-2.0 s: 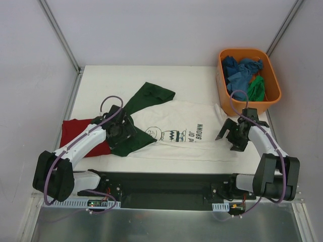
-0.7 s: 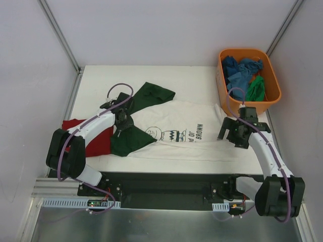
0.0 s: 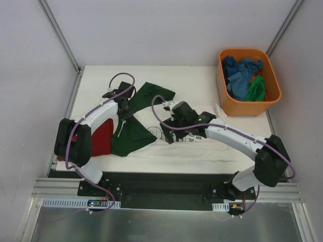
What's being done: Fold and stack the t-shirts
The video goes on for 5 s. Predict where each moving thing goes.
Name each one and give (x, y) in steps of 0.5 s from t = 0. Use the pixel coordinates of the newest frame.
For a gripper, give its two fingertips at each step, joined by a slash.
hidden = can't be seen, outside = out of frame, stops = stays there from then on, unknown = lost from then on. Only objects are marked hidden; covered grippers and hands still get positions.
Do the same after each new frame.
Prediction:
robot's left gripper: (130, 118)/(130, 118) (127, 115)/(139, 110) (122, 135)/(134, 128) (132, 136)/(135, 134) (139, 130)/(140, 130) (154, 114)/(157, 112) (148, 115)/(161, 109) (134, 144)/(148, 137) (132, 145)/(147, 137) (128, 146)/(143, 139) (130, 142)/(145, 135)
robot's right gripper: (167, 140)/(181, 131) (169, 136)/(184, 128) (185, 136)/(202, 131) (196, 134)/(215, 131) (202, 132)/(221, 131) (212, 130)/(231, 131) (211, 137)/(230, 140) (206, 146)/(222, 152) (204, 140)/(219, 146) (202, 118)/(217, 123) (204, 137)/(220, 141)

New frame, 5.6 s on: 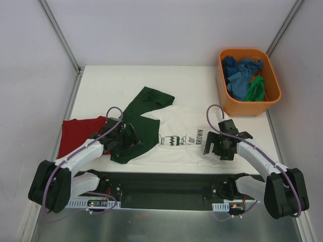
white and green printed t-shirt: (171, 134) (172, 140) (172, 140) (172, 140) (172, 140) (172, 140) (172, 140) (172, 140) (173, 143) stops
robot's left gripper: (130, 152)/(143, 143) (128, 157)/(141, 148) (130, 111)/(145, 104) (138, 105)/(143, 102) (142, 106)/(146, 104) (144, 103)/(148, 101) (146, 100)/(146, 100) (141, 104)/(141, 104) (131, 123)/(131, 123) (128, 130)/(129, 130) (126, 143)/(126, 143)
robot's right gripper: (204, 153)/(220, 158) (208, 155)/(224, 160) (213, 137)/(231, 141) (218, 136)/(236, 140) (222, 135)/(241, 140) (223, 136)/(242, 142) (223, 136)/(242, 142) (225, 129)/(243, 136) (223, 115)/(239, 123) (220, 113)/(234, 119) (217, 116)/(232, 121)

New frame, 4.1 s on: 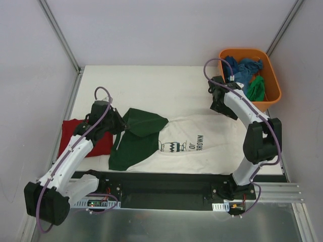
robot's left gripper: (129, 126)/(129, 126) (128, 132)/(128, 132) (126, 147)/(126, 147) (126, 150)/(126, 150) (125, 150)/(125, 150) (124, 150)/(124, 150) (124, 150)/(124, 150) (122, 145)/(122, 145) (121, 144)/(121, 144) (120, 142)/(120, 142) (121, 146)/(121, 146)
robot's right gripper: (221, 112)/(236, 119) (220, 114)/(234, 120) (216, 116)/(230, 121) (211, 114)/(225, 118) (218, 122)/(233, 125) (215, 115)/(230, 118) (208, 110)/(222, 112) (214, 116)/(224, 117) (226, 116)/(227, 116) (228, 117)/(228, 117) (234, 123)/(234, 123)

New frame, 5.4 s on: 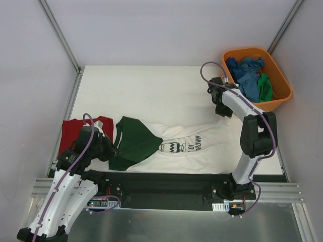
robot's left gripper: (121, 152)/(121, 152) (120, 153)/(120, 153) (119, 153)/(119, 153) (118, 155)/(118, 155) (118, 158)/(118, 158) (125, 142)/(125, 142) (130, 123)/(130, 122) (130, 120)/(131, 119) (132, 123)/(132, 123) (131, 123)/(131, 123) (127, 139)/(127, 139)
robot's right gripper: (225, 116)/(231, 117) (221, 121)/(225, 122) (228, 127)/(228, 127) (231, 135)/(232, 136) (223, 138)/(237, 141) (180, 138)/(192, 138) (141, 155)/(150, 148) (134, 153)/(143, 145) (139, 145)/(142, 144) (142, 144)/(142, 144) (149, 156)/(149, 156)

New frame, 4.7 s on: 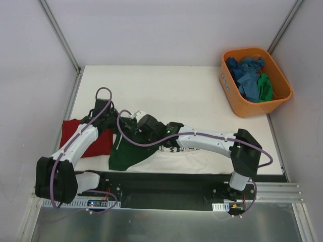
white and green printed t-shirt: (174, 149) (174, 149) (174, 149) (174, 149) (179, 145) (191, 134) (194, 127) (193, 126) (193, 126) (188, 125) (180, 114)
robot's left gripper: (130, 127)/(130, 127) (127, 152)/(127, 152) (115, 167)/(128, 156) (122, 157)/(135, 147) (132, 152)/(146, 143) (155, 118)/(167, 108) (173, 93)/(181, 82) (168, 89)/(177, 80) (174, 98)/(186, 91) (176, 109)/(188, 102) (169, 95)/(179, 86)
robot's right gripper: (143, 144)/(143, 144) (151, 159)/(151, 159) (150, 168)/(161, 157) (168, 147)/(184, 141) (181, 139)/(197, 138) (189, 137)/(204, 140) (180, 143)/(195, 144) (194, 136)/(210, 137) (200, 156)/(217, 158) (185, 160)/(202, 160) (165, 150)/(181, 148)

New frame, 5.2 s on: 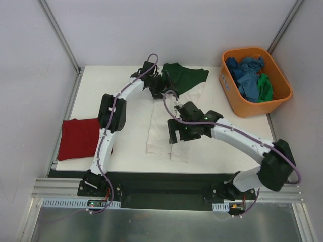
white and green printed t-shirt: (177, 110) (177, 110) (177, 110) (177, 110) (177, 110) (176, 113) (172, 127) (174, 116) (173, 111) stops
robot's left gripper: (166, 97)/(177, 89) (144, 109)/(158, 103) (141, 150)/(155, 146) (148, 153)/(153, 152) (149, 152)/(149, 152) (147, 155)/(148, 155) (145, 171)/(146, 171) (152, 139)/(153, 139) (151, 116)/(151, 116) (155, 110)/(155, 110) (153, 109)/(164, 106)
robot's right gripper: (170, 142)/(186, 139) (201, 138)/(219, 140) (187, 155)/(204, 157) (180, 159)/(197, 161) (180, 162)/(194, 164) (183, 163)/(184, 163) (178, 184)/(178, 184) (186, 152)/(186, 152) (192, 129)/(192, 129) (193, 119)/(193, 119) (189, 116)/(199, 117)

